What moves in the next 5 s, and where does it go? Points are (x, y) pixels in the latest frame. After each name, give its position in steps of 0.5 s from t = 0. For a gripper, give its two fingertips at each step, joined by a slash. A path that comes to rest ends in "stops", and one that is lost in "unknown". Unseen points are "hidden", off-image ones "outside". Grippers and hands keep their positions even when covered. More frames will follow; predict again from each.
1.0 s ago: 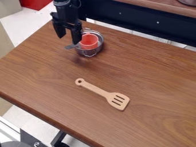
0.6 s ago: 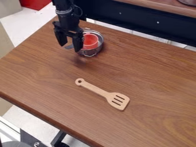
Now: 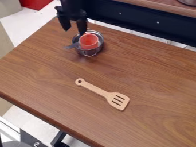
red plastic cup: (89, 42) (89, 42) (89, 42) (89, 42) (89, 42) (89, 42) (89, 42) (90, 41) (91, 41) (87, 35) (94, 35)
black robot gripper: (66, 31)/(81, 35) (67, 30)/(84, 32) (68, 32)/(85, 34) (71, 34)/(87, 37) (74, 36)/(89, 40) (78, 38)/(88, 41) (80, 39)/(87, 40) (81, 39)/(86, 40) (82, 39)/(85, 40) (77, 33)/(80, 34) (82, 33)/(86, 34)

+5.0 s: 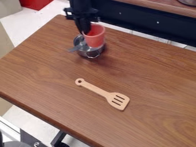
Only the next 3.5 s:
red plastic cup: (94, 35) (114, 46) (131, 53) (139, 61) (140, 63) stops
black robot gripper: (82, 33)/(86, 34) (102, 44)/(106, 44) (118, 50)/(122, 51) (127, 58)/(131, 59) (126, 59)/(133, 60) (121, 57)/(136, 61) (114, 53)/(133, 57) (100, 44)/(119, 47)

